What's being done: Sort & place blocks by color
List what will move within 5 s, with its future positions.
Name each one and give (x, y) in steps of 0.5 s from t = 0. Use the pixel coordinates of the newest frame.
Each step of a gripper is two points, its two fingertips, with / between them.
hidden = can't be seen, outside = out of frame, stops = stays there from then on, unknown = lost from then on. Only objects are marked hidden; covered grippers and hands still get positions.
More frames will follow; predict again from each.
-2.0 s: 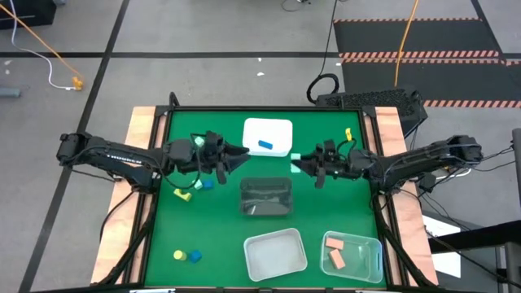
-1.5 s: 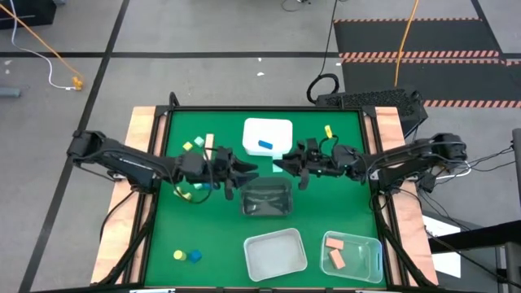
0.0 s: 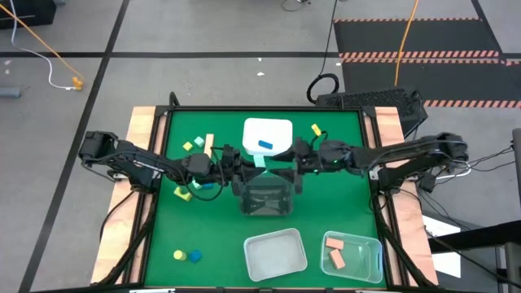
mint rectangular block: (260, 164) (260, 176) (260, 188) (264, 197) (272, 204) stops
robot's left gripper: (265, 167)/(265, 168) (263, 181)/(263, 182) (259, 187)/(261, 189) (267, 202)/(268, 203) (267, 202)/(272, 205) (266, 175)/(271, 179) (217, 148)/(224, 150) (203, 147)/(211, 149) (200, 153)/(209, 154) (206, 152)/(215, 153) (213, 148)/(222, 148)
robot's right gripper: (270, 169)/(270, 159) (290, 170)/(291, 160) (292, 173)/(294, 162) (293, 173)/(295, 163) (296, 175)/(298, 165) (296, 175)/(298, 166) (294, 161)/(299, 152) (296, 148)/(301, 140) (297, 142)/(303, 134) stops

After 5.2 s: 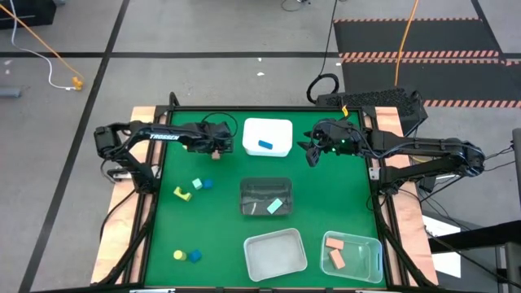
long pink plank: (215, 145) (217, 142) (236, 132) (250, 134) (261, 144) (270, 152) (270, 154) (272, 154) (300, 161) (339, 216) (363, 254)
robot's left gripper: (212, 148)/(221, 148) (215, 148)/(220, 149) (228, 138)/(233, 139) (258, 135)/(261, 138) (264, 146)/(266, 151) (269, 154)/(271, 159) (269, 156)/(271, 161) (268, 151)/(271, 159) (265, 158)/(269, 164) (250, 158)/(257, 162) (238, 164)/(246, 166)
robot's right gripper: (297, 142)/(303, 134) (297, 142)/(303, 134) (297, 142)/(303, 134) (294, 137)/(299, 129) (281, 147)/(284, 137) (266, 155)/(267, 144) (262, 153)/(262, 147) (265, 153)/(264, 149) (292, 164)/(292, 161) (335, 224)/(335, 220) (363, 266)/(362, 260)

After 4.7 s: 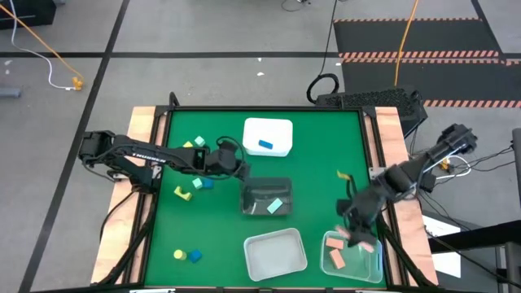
long pink plank: (355, 238) (362, 261) (350, 273) stops
yellow arch block: (182, 194) (182, 194) (182, 194) (182, 194) hidden hidden hidden hidden hidden hidden (243, 170)
robot's left gripper: (243, 162)/(251, 165) (237, 164)/(245, 166) (215, 171)/(224, 172) (179, 193)/(189, 194) (171, 200)/(181, 197) (173, 200)/(183, 196) (176, 196)/(185, 192) (176, 197)/(185, 192) (180, 196)/(184, 194) (193, 186)/(197, 185) (229, 171)/(233, 171)
robot's right gripper: (348, 246)/(347, 241) (362, 269)/(361, 263) (356, 273)/(356, 258) (356, 270)/(355, 256) (353, 268)/(351, 254) (353, 268)/(351, 254) (351, 266)/(349, 252) (346, 263)/(344, 248) (346, 262)/(344, 248) (344, 263)/(344, 249) (326, 245)/(328, 233)

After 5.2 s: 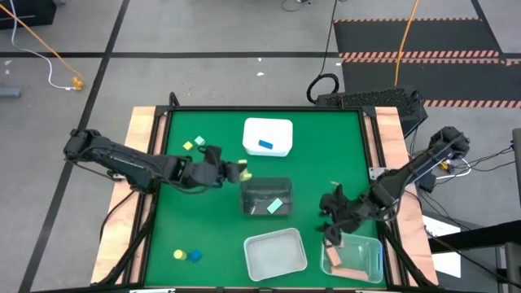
yellow arch block: (243, 170) (252, 171) (261, 173) (266, 173) (267, 175) (273, 179) (284, 186) (290, 215) (285, 234) (279, 251) (273, 251)
robot's left gripper: (244, 164)/(247, 165) (256, 162)/(257, 161) (267, 169)/(267, 168) (273, 171)/(273, 169) (274, 173)/(274, 171) (274, 166)/(275, 162) (272, 153)/(274, 150) (267, 159)/(272, 157) (265, 191)/(269, 193) (227, 239)/(231, 247) (189, 252)/(196, 262)
robot's right gripper: (315, 229)/(318, 217) (285, 178)/(291, 162) (272, 181)/(277, 164) (263, 190)/(268, 173) (263, 181)/(264, 175) (266, 183)/(267, 178) (283, 189)/(283, 185) (293, 221)/(292, 218) (275, 247)/(274, 244) (274, 255)/(274, 253) (272, 255)/(273, 249)

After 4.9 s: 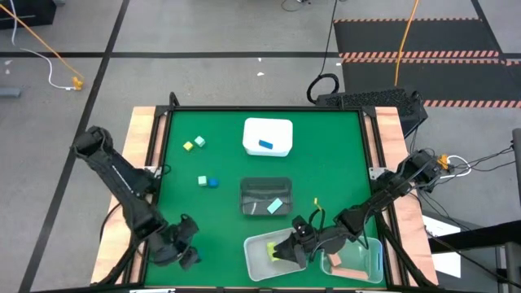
yellow cylinder block: hidden hidden hidden hidden hidden (228, 205) (248, 199) (258, 198) (261, 202) (265, 208) (275, 212)
robot's left gripper: (194, 252)/(200, 262) (177, 251)/(186, 260) (173, 248)/(183, 256) (178, 250)/(182, 254) (201, 231)/(205, 234) (229, 199)/(229, 202) (252, 195)/(251, 196) (260, 194)/(258, 195) (266, 204)/(264, 204) stops
robot's right gripper: (273, 255)/(274, 249) (272, 255)/(273, 249) (272, 255)/(273, 247) (268, 246)/(269, 239) (263, 234)/(261, 225) (268, 224)/(265, 208) (266, 214)/(269, 196) (264, 206)/(268, 189) (261, 204)/(263, 187) (259, 207)/(259, 199) (265, 213)/(264, 205)

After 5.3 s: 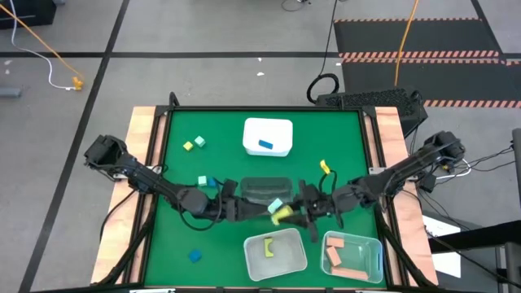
yellow cylinder block: (282, 215) (286, 254) (280, 261) (279, 258) (289, 243) hidden hidden hidden hidden hidden hidden
robot's left gripper: (268, 209)/(266, 211) (265, 228)/(263, 232) (258, 243)/(255, 249) (232, 274)/(231, 281) (201, 285)/(203, 289) (188, 258)/(192, 260) (191, 251)/(194, 254) (189, 251)/(196, 255) (190, 254)/(199, 261) (191, 250)/(199, 259) (192, 241)/(197, 247)
robot's right gripper: (279, 220)/(278, 214) (281, 258)/(281, 253) (273, 270)/(274, 265) (273, 273)/(274, 261) (278, 284)/(278, 270) (271, 273)/(272, 261) (268, 268)/(269, 256) stops

